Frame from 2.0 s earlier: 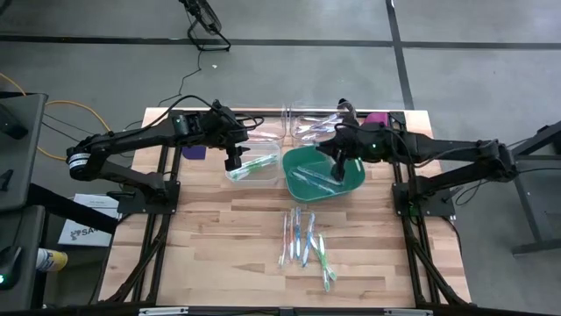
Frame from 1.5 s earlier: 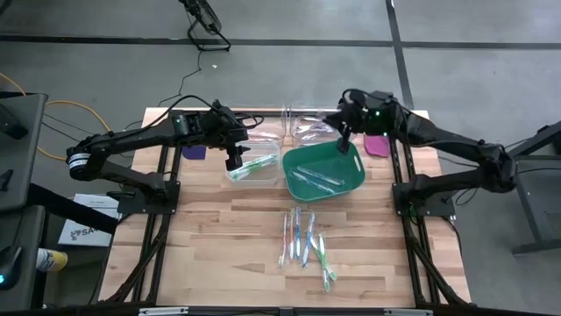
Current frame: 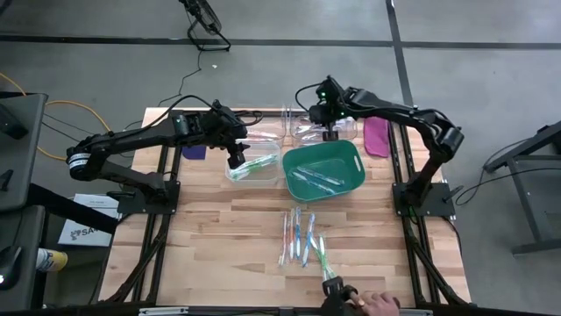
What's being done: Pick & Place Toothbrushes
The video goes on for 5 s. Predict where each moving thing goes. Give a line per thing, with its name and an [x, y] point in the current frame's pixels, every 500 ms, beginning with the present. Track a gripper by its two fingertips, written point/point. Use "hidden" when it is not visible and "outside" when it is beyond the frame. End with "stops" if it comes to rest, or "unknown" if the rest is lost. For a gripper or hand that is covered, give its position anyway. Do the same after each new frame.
wrapped green toothbrush: [324, 263] [324, 263] [324, 263] [324, 263] [324, 263] [324, 263] [324, 263] [324, 263] [333, 266] [335, 261] [322, 226]
robot's left gripper: [246, 137]/[249, 146] [243, 140]/[246, 148] [249, 150]/[249, 160] [250, 153]/[249, 162] [255, 159]/[252, 169] [251, 162]/[249, 172] [245, 164]/[244, 174] stops
robot's right gripper: [317, 121]/[317, 119] [316, 119]/[317, 111] [316, 123]/[324, 114] [315, 160]/[322, 152] [320, 200]/[330, 193] [327, 224]/[339, 220] [318, 245]/[329, 241] [319, 243]/[330, 240] [324, 243]/[329, 242] [329, 239]/[329, 239] [320, 206]/[320, 206]

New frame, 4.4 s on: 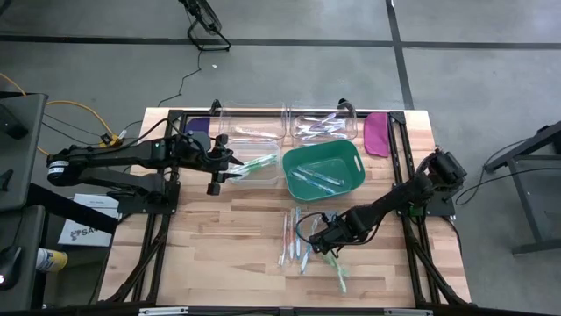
wrapped green toothbrush: [337, 267] [329, 235] [297, 190] [287, 179] [276, 168] [270, 161] [269, 161] [266, 161] [261, 162] [257, 163] [256, 163]
robot's left gripper: [244, 165]/[242, 175] [244, 165]/[243, 175] [250, 160]/[249, 170] [261, 159]/[261, 169] [272, 155]/[272, 165] [272, 158]/[272, 167] [272, 162]/[272, 163] [266, 165]/[266, 166] [248, 156]/[249, 157] [246, 159]/[246, 159] [247, 163]/[247, 163]
robot's right gripper: [329, 242]/[329, 242] [324, 215]/[324, 215] [298, 175]/[298, 175] [292, 141]/[292, 141] [280, 138]/[280, 138] [274, 140]/[274, 140] [274, 141]/[274, 141] [280, 145]/[282, 140] [285, 151]/[288, 145] stops

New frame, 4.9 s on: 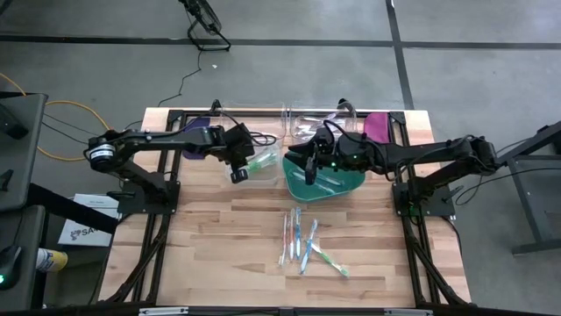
robot's left gripper: [247, 162]/[247, 163] [246, 160]/[247, 165] [254, 152]/[256, 160] [264, 155]/[264, 155] [263, 159]/[263, 159] [264, 150]/[264, 150] [257, 137]/[257, 137] [252, 138]/[252, 138] stops
robot's right gripper: [286, 154]/[289, 148] [286, 154]/[289, 148] [287, 156]/[290, 150] [287, 156]/[291, 150] [288, 157]/[291, 151] [297, 171]/[301, 167] [321, 212]/[326, 209] [330, 232]/[337, 231] [318, 238]/[326, 237] [305, 235]/[312, 235] [304, 229]/[309, 229]

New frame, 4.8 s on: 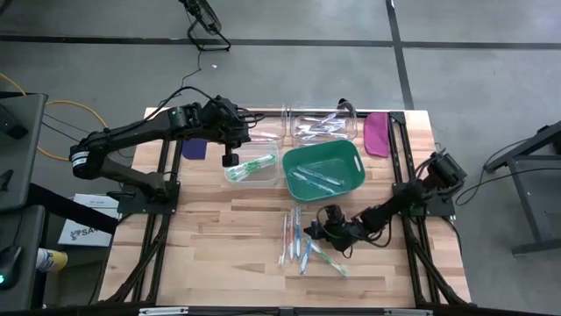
wrapped blue toothbrush: [309, 246] [306, 240] [303, 235] [310, 214] [323, 184] [328, 164] [324, 164] [321, 174] stops
robot's left gripper: [250, 140]/[250, 140] [248, 138]/[248, 138] [240, 139]/[240, 139] [234, 147]/[234, 147] [230, 146]/[230, 146] [231, 151]/[231, 151] [224, 159]/[224, 159] [219, 160]/[219, 160] stops
robot's right gripper: [303, 230]/[310, 230] [306, 229]/[307, 229] [302, 227]/[302, 227] [310, 196]/[310, 196] [328, 163]/[328, 163] [331, 151]/[331, 151] [315, 155]/[315, 154] [313, 169]/[313, 169] [311, 175]/[314, 169] [309, 197]/[315, 192] [312, 221]/[318, 215]

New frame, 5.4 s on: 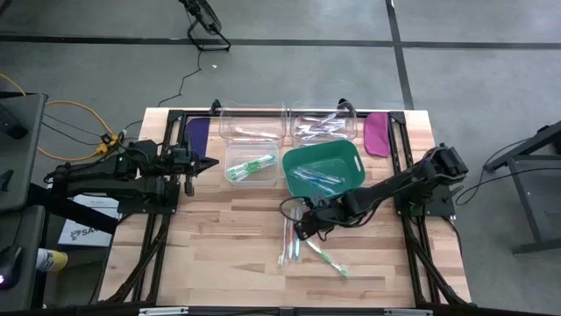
wrapped blue toothbrush: [297, 233] [297, 233] [297, 233] [298, 231] [301, 226] [304, 221] [309, 206] [316, 184] [323, 162] [333, 156] [325, 167]
robot's right gripper: [302, 226]/[310, 222] [295, 227]/[303, 224] [295, 225]/[300, 222] [298, 226]/[298, 225] [296, 225]/[296, 225] [302, 220]/[302, 219] [304, 200]/[304, 200] [314, 170]/[314, 170] [320, 158]/[320, 158] [330, 151]/[330, 151] [321, 164]/[321, 164]

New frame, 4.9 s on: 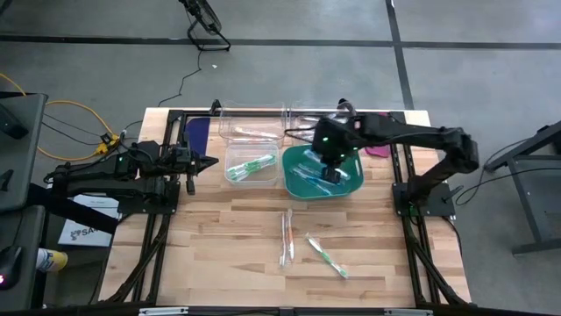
wrapped blue toothbrush: [327, 164] [319, 177] [314, 178] stops
robot's right gripper: [323, 161]/[323, 161] [317, 170]/[317, 170] [316, 173]/[316, 173] [311, 176]/[311, 176] [313, 176]/[320, 172] [324, 202]/[332, 195] [337, 239]/[345, 231] [337, 264]/[346, 256] [335, 269]/[343, 259] [334, 274]/[341, 263] [339, 267]/[342, 263]

